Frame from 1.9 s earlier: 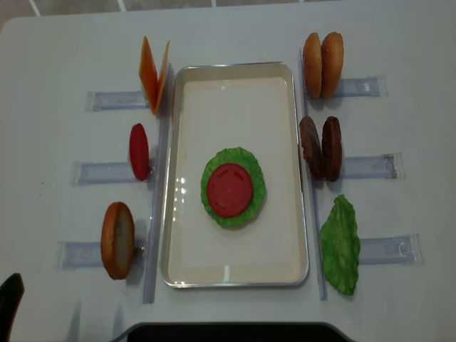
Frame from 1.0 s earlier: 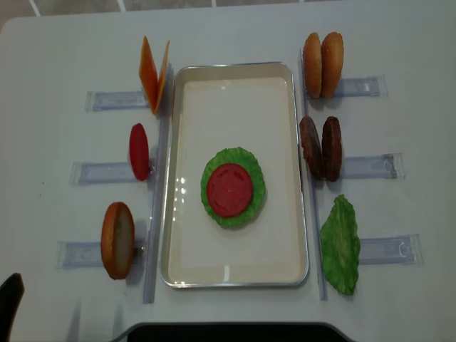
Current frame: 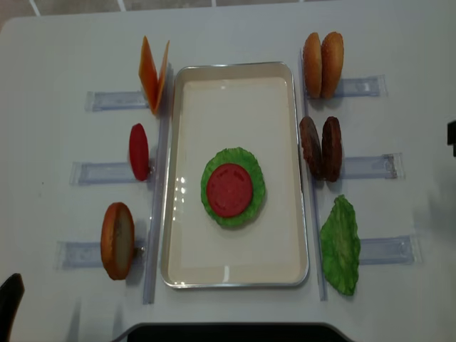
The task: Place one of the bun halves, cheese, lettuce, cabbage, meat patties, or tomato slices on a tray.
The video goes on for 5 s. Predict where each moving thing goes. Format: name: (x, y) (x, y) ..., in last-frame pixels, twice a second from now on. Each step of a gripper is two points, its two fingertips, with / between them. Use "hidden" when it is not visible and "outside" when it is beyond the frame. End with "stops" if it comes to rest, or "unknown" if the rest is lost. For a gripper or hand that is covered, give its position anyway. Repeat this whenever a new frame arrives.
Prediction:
brown meat patty: (311, 148) (311, 148) (311, 148) (311, 148) (311, 148) (311, 148) (317, 148) (309, 139) (284, 136) (203, 150) (200, 164)
right black gripper: outside outside (353, 98)/(389, 94) (293, 129)/(328, 121) (287, 142)/(320, 133) (293, 140)/(324, 132) (309, 146)/(323, 144) (303, 137)/(314, 135) (279, 128)/(289, 128) (198, 139)/(206, 145) (195, 153)/(202, 159)

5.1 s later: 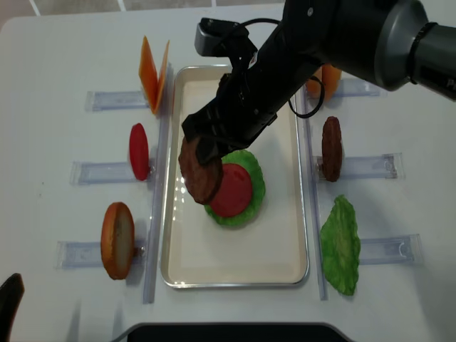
brown meat patty: (200, 167) (210, 177) (218, 175) (220, 195) (219, 197) (218, 193) (222, 185) (223, 178) (227, 180) (231, 181) (233, 182)
right black gripper: (195, 156)/(202, 162) (206, 167)/(213, 173) (213, 166)/(220, 172) (215, 183)/(222, 189) (213, 185)/(220, 191) (213, 182)/(220, 188) (217, 174)/(224, 180) (218, 168)/(225, 175) (225, 150)/(245, 149) (232, 131)/(265, 122) (253, 106)/(298, 91)

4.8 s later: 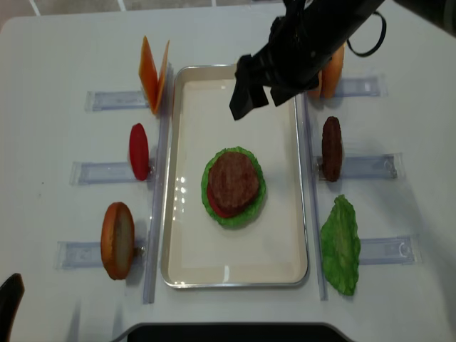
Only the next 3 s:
right black gripper: (236, 119)/(277, 105) (279, 87)/(328, 69) (337, 52)/(390, 41) outside outside outside outside

